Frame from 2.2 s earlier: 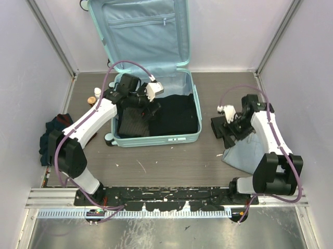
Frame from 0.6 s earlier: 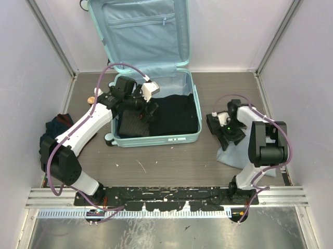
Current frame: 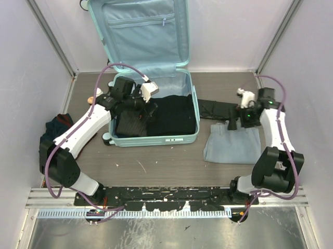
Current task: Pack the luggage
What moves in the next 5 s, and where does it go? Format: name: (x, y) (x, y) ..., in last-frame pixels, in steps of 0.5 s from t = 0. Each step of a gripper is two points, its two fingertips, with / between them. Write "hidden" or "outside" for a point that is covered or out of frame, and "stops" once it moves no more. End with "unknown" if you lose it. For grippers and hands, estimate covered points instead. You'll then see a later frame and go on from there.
folded light blue jeans: (233, 143) (235, 146) (239, 148) (241, 151) (240, 152) (240, 152) (242, 133) (194, 98) (147, 106) (144, 113) (144, 116)
robot's left gripper: (146, 106)/(156, 119) (163, 117)/(173, 131) (189, 133)/(201, 148) (218, 143)/(231, 156) (212, 146)/(227, 154) (227, 151)/(229, 152) (231, 129)/(231, 129) (186, 93)/(187, 93) (136, 102)/(137, 102) (130, 115)/(131, 115) (118, 108)/(130, 117)
robot's right gripper: (227, 129)/(242, 126) (242, 140)/(258, 141) (249, 142)/(249, 142) (257, 150)/(258, 150) (256, 151)/(257, 151) (255, 151)/(256, 151) (261, 130)/(262, 130) (216, 97)/(217, 97) (166, 103)/(167, 102) (160, 111)/(161, 110) (168, 105)/(177, 99)

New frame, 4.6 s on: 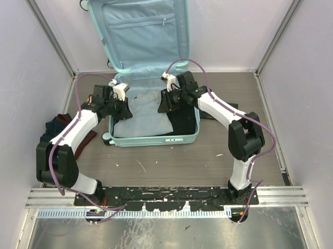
flat black pouch: (218, 110) (218, 110) (218, 110) (218, 110) (218, 110) (218, 110) (218, 110) (228, 102) (209, 84) (170, 78) (169, 82)
robot's left gripper: (129, 115)/(131, 115) (124, 104)/(133, 116) (136, 112)/(139, 127) (131, 116)/(135, 132) (123, 107)/(132, 123) (120, 104)/(131, 119) (117, 105)/(129, 119) (116, 105)/(129, 119) (115, 102)/(129, 114) (103, 95)/(120, 102) (94, 93)/(112, 98)
robot's right gripper: (159, 111)/(162, 110) (163, 102)/(170, 95) (153, 118)/(159, 109) (161, 125)/(166, 112) (193, 109)/(203, 97) (212, 113)/(220, 102) (209, 120)/(214, 113) (223, 118)/(224, 117) (225, 80)/(225, 80) (173, 85)/(173, 84) (164, 91)/(165, 91)

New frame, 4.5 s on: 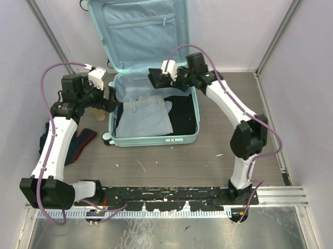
flat black pouch: (170, 78) (169, 82) (169, 85) (168, 88) stops
amber bottle with gold cap: (96, 109) (96, 109) (96, 109) (96, 109) (96, 109) (96, 110) (100, 105) (117, 88) (131, 93) (135, 93) (139, 93)
robot's left gripper: (103, 95)/(119, 102) (94, 93)/(112, 98) (85, 95)/(103, 96) (79, 98)/(96, 98) (85, 102)/(99, 104) (93, 101)/(98, 102) (90, 95)/(96, 97) (123, 73)/(127, 79) (137, 86)/(139, 93) (139, 84)/(143, 95) (110, 69)/(122, 78)
robot's right gripper: (172, 85)/(173, 85) (164, 91)/(165, 91) (162, 93)/(166, 84) (168, 77)/(175, 64) (185, 77)/(196, 64) (189, 84)/(200, 71) (190, 83)/(201, 70) (197, 81)/(210, 69) (210, 81)/(225, 70) (213, 84)/(228, 73) (210, 84)/(225, 73)

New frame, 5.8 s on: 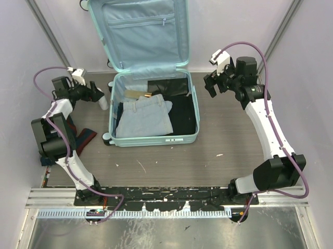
mint hard-shell suitcase: (146, 73) (146, 73) (146, 73) (146, 73) (146, 73) (146, 73) (146, 73) (146, 73) (146, 73) (145, 73) (145, 93)
white bottle: (101, 99) (101, 89) (109, 79) (130, 82) hidden (144, 88) stops
robot's left gripper: (93, 91)/(104, 93) (96, 90)/(101, 92) (113, 62)/(118, 66) (138, 73)/(141, 78) (144, 80)/(147, 87) (143, 74)/(150, 86) (103, 44)/(118, 50) (96, 34)/(105, 34) (101, 29)/(102, 29) (100, 40)/(105, 42) (93, 76)/(100, 81)
robot's right gripper: (206, 87)/(220, 75) (205, 87)/(219, 76) (205, 87)/(219, 75) (205, 87)/(220, 75) (209, 85)/(224, 74) (210, 86)/(225, 74) (208, 86)/(224, 75) (210, 84)/(226, 74) (210, 85)/(226, 74) (205, 87)/(220, 79) (204, 98)/(219, 89)

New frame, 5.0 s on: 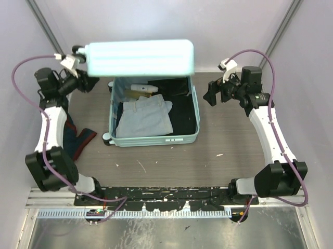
mint hard-shell suitcase: (145, 92) (153, 100) (153, 100) (153, 100) (153, 100) (152, 100) (151, 101) (148, 100) (147, 100) (152, 100) (152, 100)
robot's left gripper: (93, 73)/(100, 77) (103, 135)/(108, 140) (88, 126)/(95, 133) (101, 128)/(107, 143) (105, 124)/(109, 139) (102, 120)/(103, 128) (101, 126)/(102, 134) (84, 114)/(88, 124) (93, 120)/(96, 127) (95, 121)/(97, 133) (84, 110)/(88, 118)
robot's right gripper: (204, 97)/(219, 88) (209, 129)/(222, 120) (209, 136)/(219, 128) (202, 138)/(213, 129) (200, 134)/(212, 129) (198, 140)/(205, 141) (198, 142)/(204, 144) (200, 143)/(203, 144) (199, 142)/(201, 143) stops

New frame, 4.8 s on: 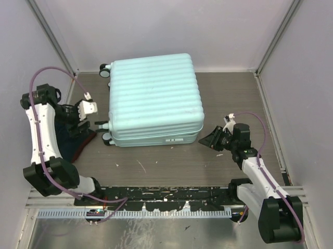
mint hard-shell suitcase: (152, 100) (152, 100) (172, 99) (193, 99) (193, 99) (191, 96) (193, 98) (191, 100) (181, 98) (175, 96) (168, 93)
robot's left gripper: (87, 120)/(89, 133) (105, 114)/(108, 117) (117, 120)/(120, 122) (161, 121)/(163, 124) (129, 83)/(139, 93) (117, 67)/(128, 71) (136, 89)/(142, 93) (141, 115)/(145, 121) (114, 113)/(123, 116) (113, 114)/(122, 117) (112, 116)/(122, 119)
robot's right gripper: (199, 141)/(202, 142) (196, 141)/(197, 142) (207, 138)/(207, 138) (229, 131)/(230, 132) (230, 126)/(233, 130) (226, 116)/(227, 118) (233, 118)/(235, 119) (232, 116)/(234, 117) (207, 91)/(210, 92) (217, 82)/(230, 82) (205, 107)/(220, 102)

